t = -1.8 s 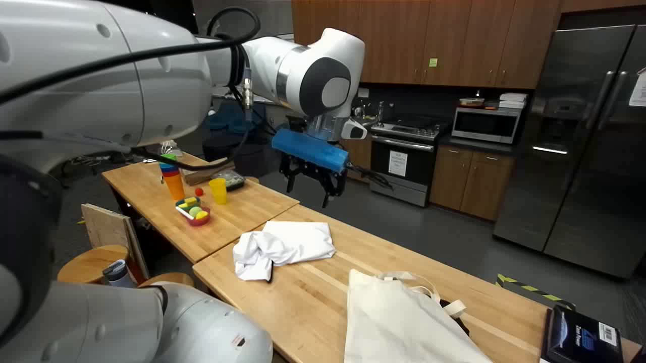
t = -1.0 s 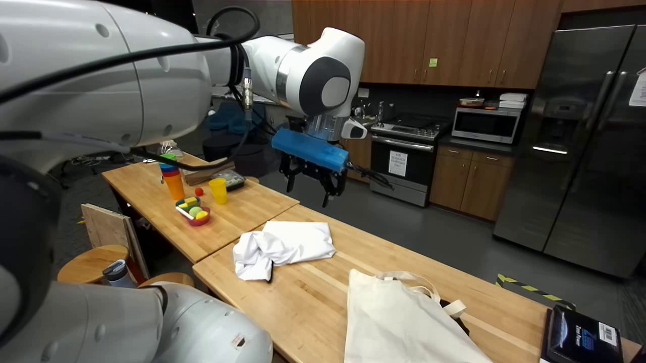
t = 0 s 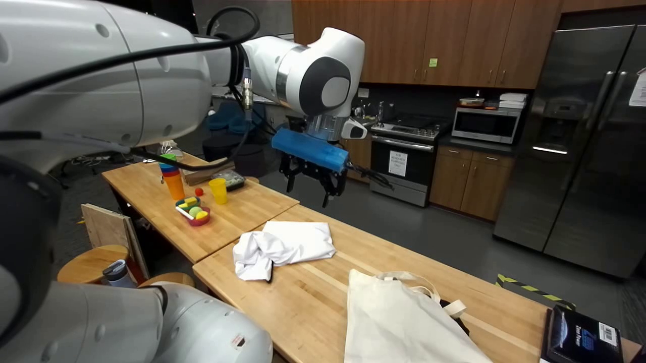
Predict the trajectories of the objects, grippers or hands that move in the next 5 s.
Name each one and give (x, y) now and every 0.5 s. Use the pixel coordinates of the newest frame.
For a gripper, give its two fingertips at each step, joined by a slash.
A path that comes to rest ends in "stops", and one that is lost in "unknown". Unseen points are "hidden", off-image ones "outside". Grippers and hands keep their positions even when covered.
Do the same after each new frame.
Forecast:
gripper: (324, 207)/(291, 194) (324, 207)/(291, 194) (324, 207)/(291, 194) (324, 207)/(291, 194) (324, 207)/(291, 194) (324, 207)/(291, 194) (324, 207)/(291, 194) (324, 207)/(291, 194) (324, 207)/(291, 194) (327, 209)/(293, 199) (373, 221)/(340, 219)

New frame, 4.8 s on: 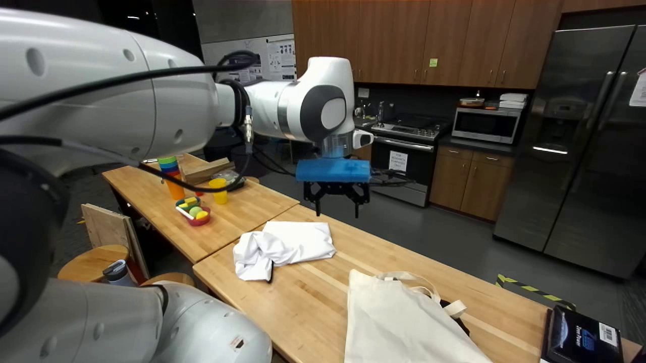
cream canvas tote bag: (406, 327) (406, 327) (406, 327) (406, 327) (406, 327) (406, 327) (406, 327) (405, 326) (404, 326) (399, 323) (392, 319)
gripper: (355, 218)/(320, 216) (387, 246)/(355, 237) (384, 264)/(353, 252) (384, 264)/(353, 252) (384, 264)/(353, 252) (373, 274)/(347, 256) (368, 270)/(345, 256) (365, 281)/(342, 273) (363, 283)/(355, 280) (348, 256)/(348, 256) (345, 245)/(345, 245)

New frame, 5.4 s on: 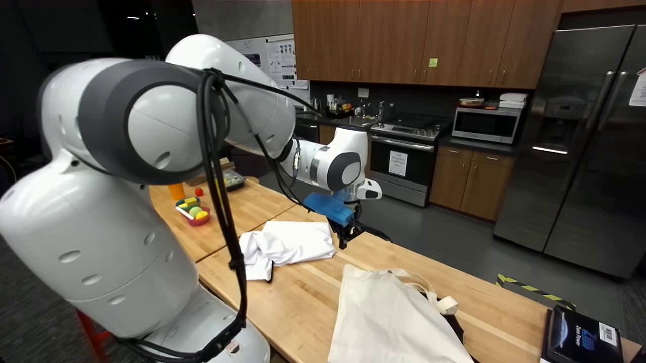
cream canvas tote bag: (394, 323) (394, 323) (394, 323) (393, 323) (393, 323) (370, 306) (332, 279) (299, 241) (281, 226) (275, 230) (275, 234)
black printed shirt: (414, 324) (414, 324) (414, 324) (414, 324) (414, 324) (394, 311) (362, 290) (332, 272) (318, 262) stops
white cloth: (280, 247) (280, 247) (280, 247) (280, 247) (280, 247) (280, 247) (280, 247) (274, 243) (270, 237) stops
gripper: (343, 249)/(342, 248) (340, 253)/(335, 250) (355, 261)/(339, 252) (364, 279)/(345, 271) (359, 276)/(353, 273) (332, 249)/(332, 249) (308, 206)/(308, 206) (286, 163)/(285, 163) (265, 165)/(265, 164) (262, 173)/(262, 173) (274, 173)/(267, 170)

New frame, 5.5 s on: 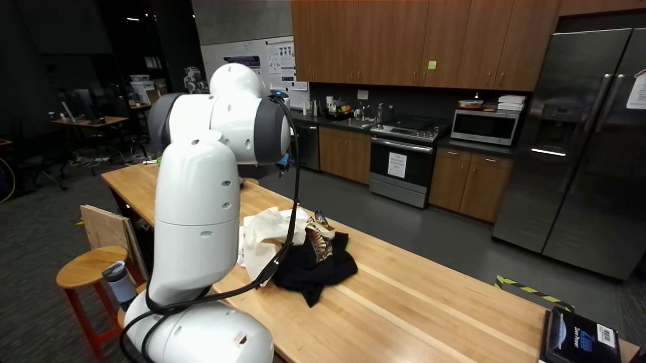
gripper: (279, 175)/(260, 170) (280, 179)/(260, 175) (324, 188)/(302, 190) (337, 196)/(314, 199) (346, 226)/(322, 230) (334, 211)/(311, 212) (341, 207)/(319, 206) (333, 225)/(311, 223) (315, 209)/(295, 206) (325, 213)/(304, 210) (327, 219)/(317, 218)

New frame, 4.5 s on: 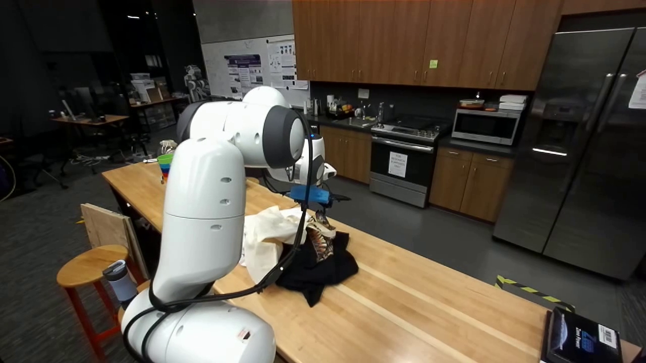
cream canvas tote bag: (275, 238) (275, 238) (275, 238) (279, 234) (285, 228) (303, 212) (346, 218) (374, 246) (372, 273) (371, 300) (371, 316)
black printed shirt: (314, 261) (314, 261) (314, 260) (327, 234) (338, 207) (336, 180) (375, 182) (411, 214) (417, 250) (423, 286) (428, 309)
gripper: (324, 212)/(303, 209) (328, 219)/(316, 218) (320, 221)/(317, 221) (323, 191)/(320, 191) (323, 143)/(320, 143) (325, 103)/(322, 103) (363, 95)/(360, 94) (407, 128)/(403, 127) (431, 192)/(427, 191) (423, 232)/(419, 232) (425, 234)/(414, 232)

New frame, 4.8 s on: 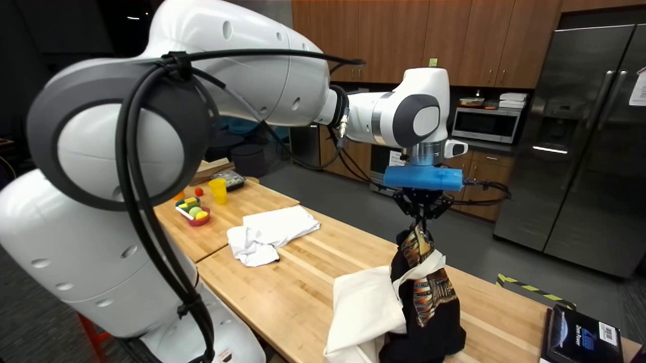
black printed shirt: (426, 308) (430, 311) (432, 314) (433, 315) (434, 317) (429, 319) stops
gripper: (423, 232)/(419, 231) (425, 234)/(409, 232) (433, 255)/(405, 253) (461, 295)/(419, 293) (496, 310)/(452, 295) (478, 318)/(445, 294) (468, 325)/(443, 297) (483, 334)/(457, 306) (488, 336)/(462, 308) (486, 330)/(462, 305) (461, 332)/(437, 306)

